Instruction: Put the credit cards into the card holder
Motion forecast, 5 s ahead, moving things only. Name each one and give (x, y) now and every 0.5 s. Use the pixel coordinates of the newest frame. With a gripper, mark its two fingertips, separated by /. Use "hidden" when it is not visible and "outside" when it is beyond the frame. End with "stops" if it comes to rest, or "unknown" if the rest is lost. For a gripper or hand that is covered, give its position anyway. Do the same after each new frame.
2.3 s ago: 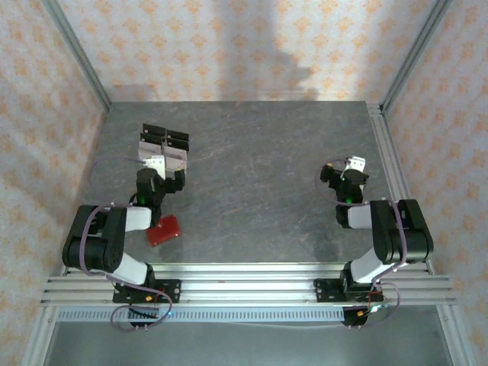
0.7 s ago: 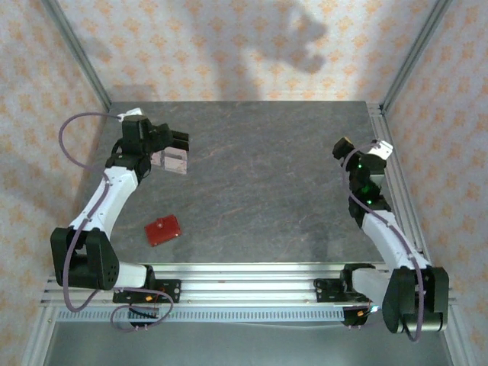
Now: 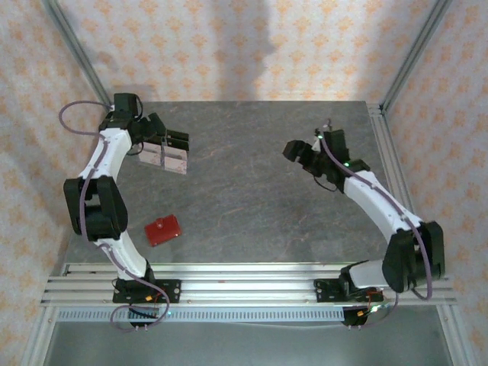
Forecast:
clear tiered stand with cards: (164, 149) (164, 149) (164, 149) (174, 152) (178, 153) (180, 153) (178, 151) (177, 150) (185, 152) (192, 152) (220, 155)
robot's left gripper: (133, 140)/(156, 126) (129, 137)/(147, 121) (137, 134)/(151, 116) (147, 140)/(161, 124) (170, 145)/(186, 130) (141, 134)/(158, 117) (149, 143)/(164, 127) (151, 140)/(165, 125) (160, 141)/(175, 126) (170, 141)/(185, 127) (197, 142)/(214, 130)
robot's right gripper: (287, 151)/(303, 161) (254, 156)/(271, 164) (252, 155)/(269, 163) (251, 154)/(267, 162) (240, 149)/(256, 157) (218, 150)/(234, 156) (208, 145)/(223, 150) (204, 145)/(219, 150) (204, 149)/(218, 155) (209, 146)/(222, 151) (236, 147)/(249, 154)

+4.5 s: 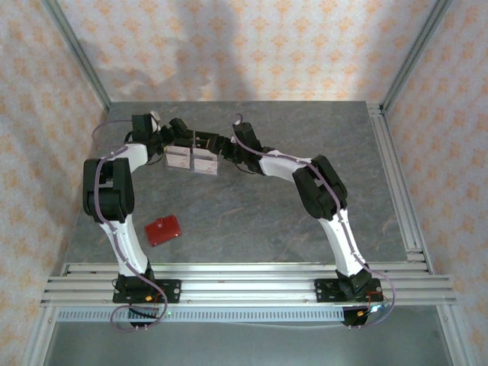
clear tiered stand with cards: (192, 152) (220, 155) (243, 158) (265, 160) (280, 164) stops
robot's left gripper: (169, 141)/(185, 127) (196, 142)/(213, 130) (223, 141)/(242, 132) (242, 143)/(261, 134) (262, 145)/(282, 137) (264, 146)/(285, 138) (258, 148)/(280, 140) (237, 131)/(259, 121) (159, 167)/(180, 146) (146, 224)/(156, 207) (153, 232)/(160, 214)
robot's right gripper: (209, 146)/(221, 151) (236, 147)/(248, 154) (261, 149)/(274, 158) (278, 152)/(291, 161) (295, 159)/(309, 169) (296, 161)/(313, 172) (295, 162)/(314, 173) (296, 159)/(315, 171) (272, 161)/(289, 169) (254, 168)/(272, 175) (253, 168)/(270, 175)

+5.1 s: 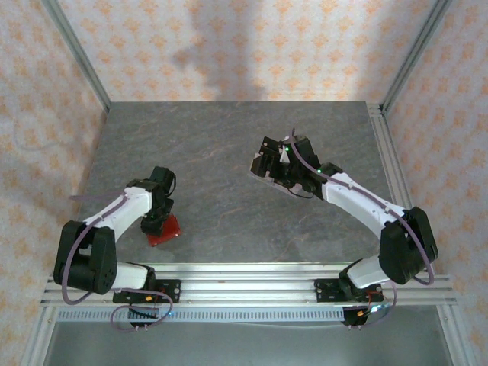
red card holder wallet: (163, 230) (163, 227) (164, 223) (194, 207) (225, 200) (237, 201) (237, 201) (227, 203) (220, 204) stops
robot's left gripper: (156, 230)/(163, 212) (158, 229)/(163, 216) (159, 217)/(159, 217) (181, 200)/(181, 200) (236, 192)/(237, 192) (201, 192)/(222, 177) (178, 188)/(198, 168) (172, 187)/(189, 166) (167, 182)/(182, 160) (162, 185)/(176, 162) (162, 187)/(176, 164)
robot's right gripper: (253, 168)/(270, 175) (254, 168)/(270, 175) (253, 166)/(270, 173) (257, 168)/(275, 175) (264, 166)/(282, 173) (257, 183)/(276, 189) (244, 192)/(262, 197) (225, 201)/(243, 206) (208, 200)/(227, 199) (222, 202)/(235, 196) (218, 199)/(227, 196)

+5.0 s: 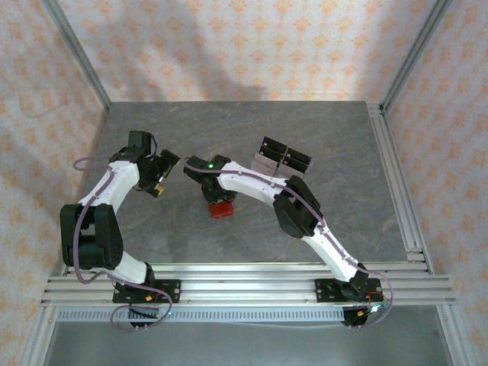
red card holder wallet: (220, 203) (220, 203) (222, 203) (228, 200) (230, 197) (233, 195) (235, 194) (237, 196) (237, 199) stops
robot's left gripper: (162, 187)/(176, 164) (163, 186)/(177, 163) (163, 187)/(177, 165) (177, 189)/(191, 170) (203, 187)/(215, 173) (215, 185)/(221, 178) (220, 181)/(220, 181) (217, 182)/(219, 180) (207, 187)/(218, 180) (211, 187)/(223, 180) (204, 194)/(217, 188)
robot's right gripper: (218, 200)/(227, 196) (219, 201)/(227, 197) (224, 199)/(224, 199) (232, 187)/(232, 187) (235, 185)/(235, 185) (234, 183)/(234, 183) (241, 182)/(241, 182) (247, 180)/(247, 180) (241, 186)/(241, 186) (239, 181)/(239, 181) (263, 193)/(263, 193)

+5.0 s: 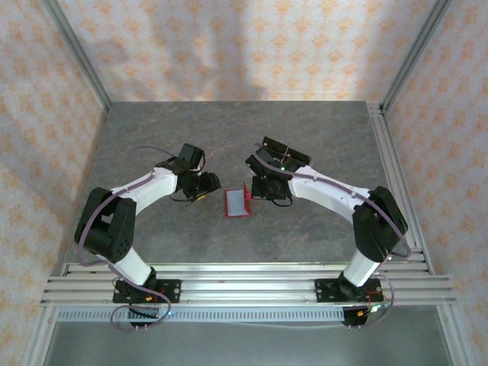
red card holder wallet: (238, 201) (255, 206) stops
robot's left gripper: (204, 194)/(217, 188) (202, 197)/(215, 192) (205, 196)/(219, 191) (206, 194)/(220, 190) (208, 193)/(222, 189) (227, 192)/(241, 189) (236, 193)/(245, 191) (237, 193)/(245, 191) (238, 195)/(246, 193) stops
robot's right gripper: (262, 193)/(262, 193) (286, 215)/(286, 215) (279, 205)/(289, 206) (253, 197)/(259, 198) (270, 223)/(274, 224) stops

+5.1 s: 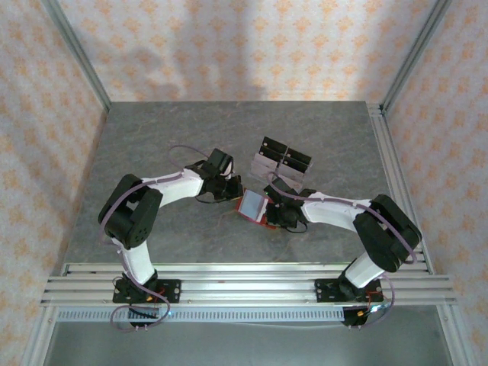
red card holder wallet: (257, 208) (251, 205) (246, 211) (265, 221) (262, 219) (251, 215) (248, 215) (248, 215) (244, 214) stops
robot's left gripper: (242, 195)/(242, 195) (235, 191)/(235, 191) (232, 195)/(232, 195) (258, 205)/(258, 205) (247, 204)/(247, 204) (235, 200)/(235, 200) (230, 203)/(230, 203) (229, 202)/(229, 202) (211, 198)/(225, 196) (214, 199)/(232, 199) (208, 206)/(225, 210)
robot's right gripper: (272, 221)/(274, 222) (263, 210)/(269, 211) (261, 198)/(269, 199) (279, 207)/(287, 209) (285, 201)/(293, 203) (260, 206)/(265, 207) (251, 208)/(257, 210) stops

